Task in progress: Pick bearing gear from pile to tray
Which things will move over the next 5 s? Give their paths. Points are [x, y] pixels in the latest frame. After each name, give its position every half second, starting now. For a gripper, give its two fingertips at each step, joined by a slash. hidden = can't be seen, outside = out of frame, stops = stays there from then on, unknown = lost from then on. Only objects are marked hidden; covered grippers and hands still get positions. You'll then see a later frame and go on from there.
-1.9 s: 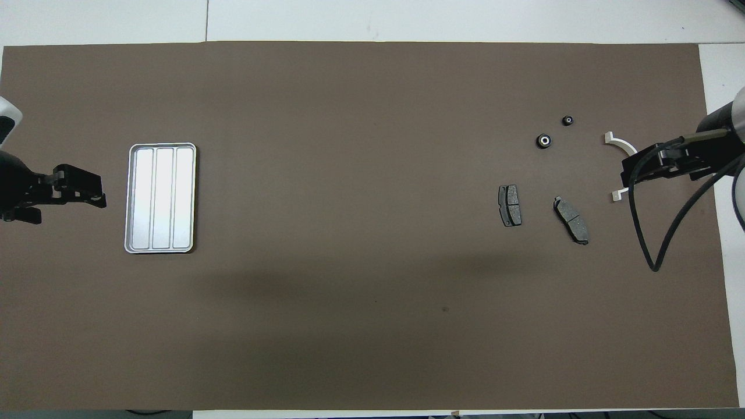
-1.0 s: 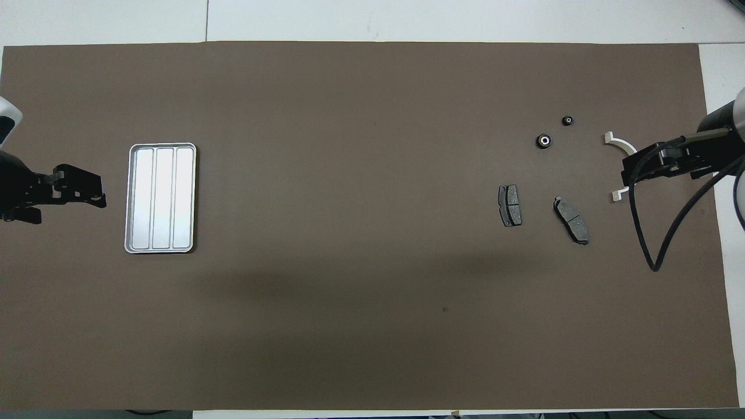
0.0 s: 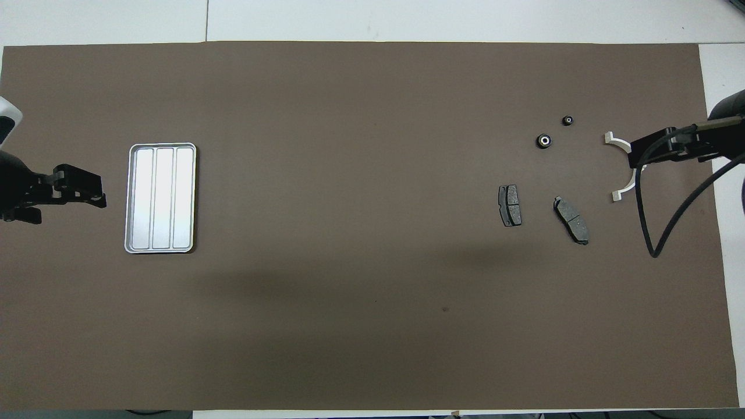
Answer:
robot's right gripper: [699, 155]/[634, 161] [660, 149]/[604, 153] [613, 143]/[568, 146] [594, 143]/[552, 147] [568, 142]/[528, 141] [564, 139]/[525, 137] [561, 139]/[529, 138] [556, 139]/[532, 138] [550, 138]/[535, 137] [576, 133]/[559, 133] [582, 139]/[560, 139]

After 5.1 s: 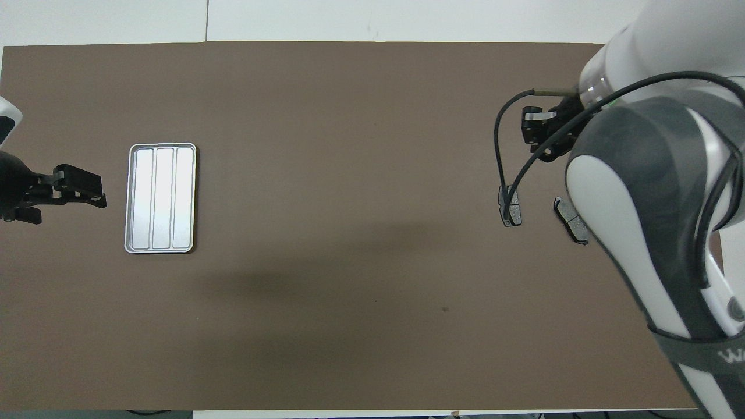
robot's left gripper: [98, 200]/[37, 215] [98, 200]/[37, 215] [98, 200]/[37, 215] [98, 200]/[37, 215] [99, 200]/[38, 215] [149, 191]/[92, 207] [263, 179]/[216, 198] [336, 188]/[298, 206] [349, 198]/[314, 215] [354, 215]/[326, 228] [355, 220]/[332, 231]
robot's right gripper: [560, 148]/[538, 146] [446, 190]/[426, 181] [382, 211]/[367, 201] [357, 225]/[345, 216] [354, 224]/[341, 215] [396, 200]/[360, 175] [535, 130]/[485, 127] [606, 115]/[561, 120] [589, 126]/[549, 132] [587, 116]/[547, 119] [586, 118]/[547, 119]

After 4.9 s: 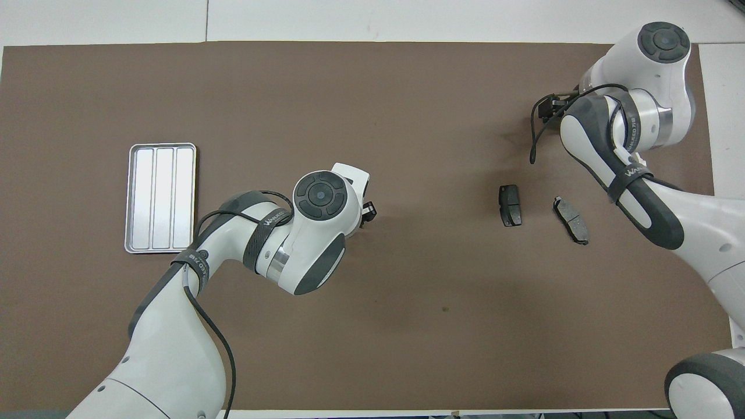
larger black bearing gear: hidden hidden hidden hidden hidden [175, 210] [159, 221] [156, 228] stops
robot's left gripper: [355, 220]/[332, 232] [352, 216]/[330, 227] [351, 214]/[332, 224] [346, 217]/[333, 223] [268, 198]/[253, 203] [176, 206]/[160, 208] [164, 217]/[149, 219] [158, 224]/[143, 226] [163, 227]/[147, 229] [168, 228]/[144, 230] [130, 199]/[83, 206]
robot's right gripper: [586, 117]/[546, 118] [590, 122]/[551, 123] [585, 121]/[554, 122] [577, 121]/[560, 121] [576, 120]/[565, 120] [582, 120]/[570, 120] [504, 152]/[490, 147] [364, 206]/[354, 197] [340, 222]/[331, 214] stops

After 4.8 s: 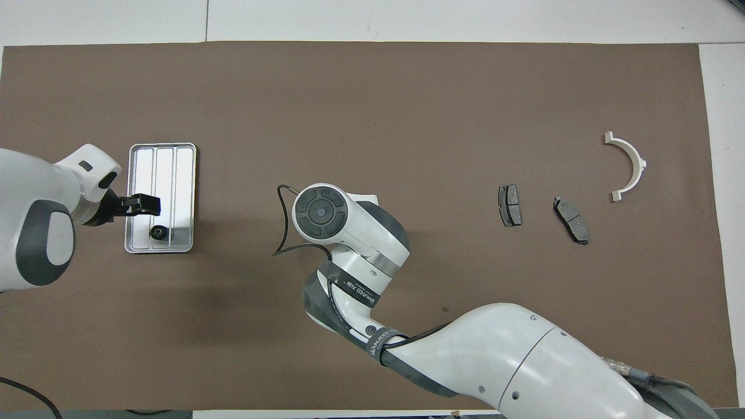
smaller black bearing gear: hidden hidden [332, 220] [332, 220] hidden hidden hidden hidden hidden hidden [165, 183]
robot's left gripper: [156, 210]/[113, 216] [151, 196]/[105, 205] [236, 192]/[191, 205] [329, 200]/[291, 216] [340, 202]/[310, 215] [342, 211]/[315, 222] [340, 212]/[317, 222] [329, 213]/[320, 217] [219, 186]/[209, 189] [157, 182]/[146, 184] [166, 180]/[156, 181]
robot's right gripper: [336, 223]/[329, 216] [357, 220]/[333, 197] [422, 169]/[379, 143] [555, 117]/[498, 117] [600, 106]/[542, 118] [650, 110]/[588, 126] [695, 160]/[629, 173] [716, 179]/[650, 188] [718, 180]/[652, 189] [721, 192]/[654, 201] [720, 187]/[652, 190]

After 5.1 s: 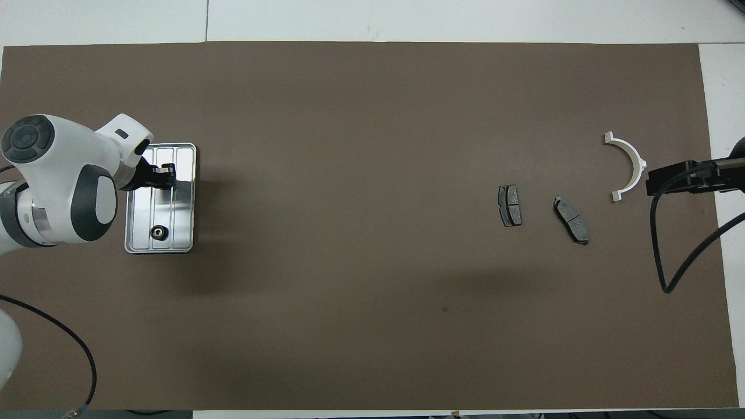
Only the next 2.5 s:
robot's left gripper: [167, 180]/[156, 181] [168, 179]/[156, 181] [149, 175]/[105, 182] [105, 206]/[48, 213] [99, 207]/[41, 214] [94, 198]/[34, 206]

